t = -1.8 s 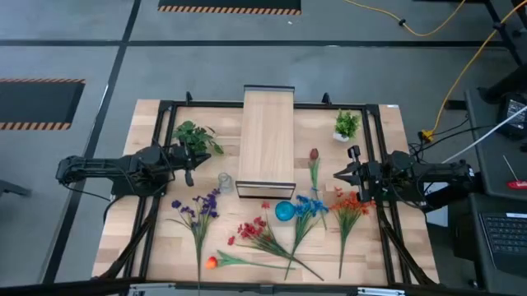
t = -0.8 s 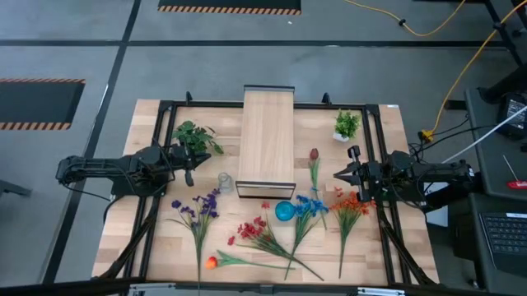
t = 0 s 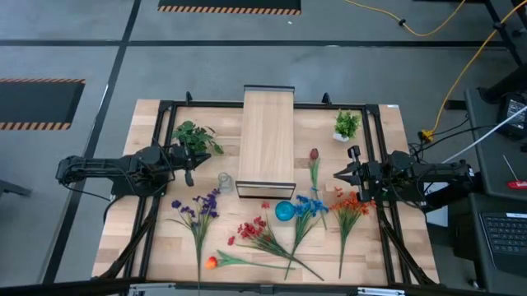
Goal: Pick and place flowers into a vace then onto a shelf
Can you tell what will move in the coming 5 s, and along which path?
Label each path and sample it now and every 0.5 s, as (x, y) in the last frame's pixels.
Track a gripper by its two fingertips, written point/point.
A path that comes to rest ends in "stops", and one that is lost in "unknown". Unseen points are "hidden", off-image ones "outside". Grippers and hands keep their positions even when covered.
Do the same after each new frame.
robot's left gripper: (211, 156)/(212, 156) (211, 156)/(212, 156) (211, 156)/(212, 156) (211, 156)/(212, 156) (211, 156)/(212, 156) (211, 156)/(212, 156) (211, 156)/(212, 156) (212, 157)/(212, 157) (213, 150)/(213, 150) (218, 147)/(218, 147) (220, 153)/(220, 153)
robot's right gripper: (334, 176)/(334, 175) (334, 176)/(334, 175) (334, 176)/(334, 175) (334, 176)/(334, 175) (334, 176)/(334, 175) (334, 176)/(334, 175) (334, 176)/(334, 175) (334, 166)/(334, 166) (330, 154)/(330, 154) (325, 148)/(325, 148) (317, 158)/(317, 158)

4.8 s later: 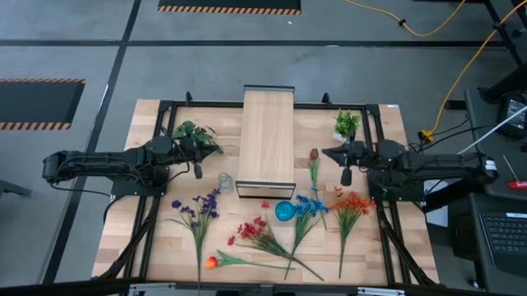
robot's left gripper: (219, 148)/(219, 148) (220, 166)/(220, 166) (221, 179)/(221, 179) (231, 196)/(231, 196) (234, 205)/(234, 205) stops
robot's right gripper: (321, 152)/(321, 152) (313, 166)/(313, 166) (310, 184)/(310, 184) (308, 195)/(308, 195) (306, 209)/(306, 209) (310, 220)/(310, 220) (313, 229)/(313, 229) (312, 240)/(312, 239) (312, 243)/(313, 242) (310, 244)/(312, 236) (307, 243)/(307, 234)

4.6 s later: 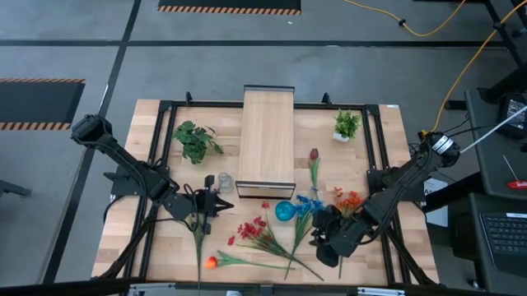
blue flower bunch: (304, 224) (304, 224) (304, 224) (304, 224) (306, 226) (308, 226) (310, 222) (314, 217) (313, 204) (309, 187) (304, 176)
robot's left gripper: (234, 206)/(234, 206) (234, 206)/(234, 206) (234, 206)/(234, 206) (234, 206)/(234, 206) (234, 206)/(234, 206) (234, 206)/(234, 206) (234, 206)/(234, 206) (234, 206)/(234, 206) (234, 206)/(234, 206) (238, 205)/(238, 205) (240, 191)/(241, 196)
robot's right gripper: (310, 244)/(312, 236) (305, 242)/(305, 232) (306, 237)/(303, 228) (302, 240)/(299, 232) (301, 240)/(298, 232) (300, 237)/(300, 237) (306, 229)/(306, 229) (303, 228)/(303, 228) (299, 215)/(299, 215) (297, 197)/(297, 197) (291, 185)/(291, 185)

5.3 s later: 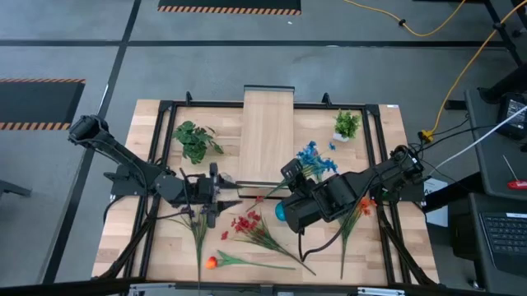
blue flower bunch: (301, 171) (295, 168) (289, 166) (282, 163) (282, 163) (285, 168) (273, 148) (253, 141) (231, 149) (218, 150) (222, 151)
robot's left gripper: (243, 189)/(243, 202) (254, 186)/(254, 199) (261, 182)/(262, 193) (263, 178)/(264, 189) (263, 180)/(264, 186) (262, 177)/(262, 178) (260, 165)/(260, 165) (238, 153)/(238, 153) (224, 163)/(224, 164) (218, 165)/(218, 166) (219, 165)/(219, 165)
robot's right gripper: (288, 182)/(288, 182) (280, 180)/(280, 180) (271, 179)/(271, 179) (268, 178)/(268, 178) (266, 178)/(266, 178) (266, 179)/(265, 177) (268, 187)/(265, 183) (278, 193)/(278, 192) (279, 206)/(279, 205) (285, 202)/(285, 202) (289, 196)/(289, 196)

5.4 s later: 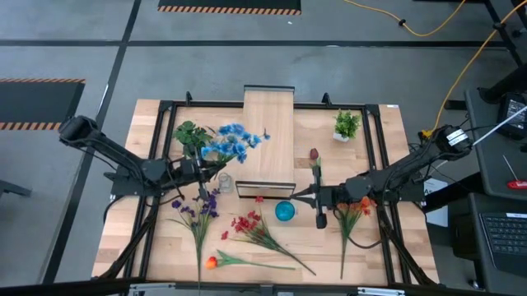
blue flower bunch: (228, 151) (231, 149) (229, 148) (234, 154) (236, 155) (237, 155) (240, 154) (241, 152) (237, 153) (233, 155) (231, 155)
robot's left gripper: (226, 163)/(226, 164) (230, 161)/(231, 162) (230, 160)/(230, 161) (232, 166)/(232, 166) (234, 167)/(234, 168) (235, 167)/(235, 168) (233, 165)/(235, 168) (231, 164)/(234, 171) (230, 166)/(232, 172) (226, 167)/(228, 171) (216, 166)/(219, 170)

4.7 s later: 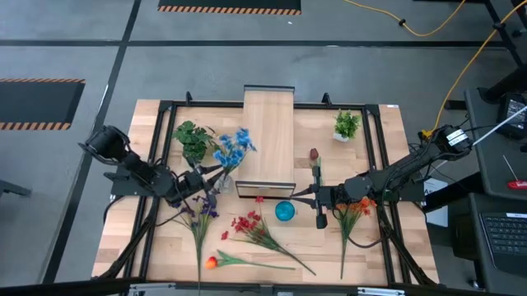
robot's left gripper: (224, 166)/(226, 170) (208, 166)/(211, 169) (205, 179)/(205, 179) (221, 192)/(221, 192) (233, 204)/(233, 204) (235, 212)/(235, 212) stops
robot's right gripper: (290, 198)/(290, 197) (290, 196)/(290, 194) (288, 180)/(288, 180) (290, 164)/(290, 164) (289, 162)/(289, 161) (290, 203)/(290, 202) (285, 234)/(285, 233) (288, 247)/(288, 241) (290, 255)/(291, 245) (287, 259)/(288, 249) (288, 254)/(290, 245)

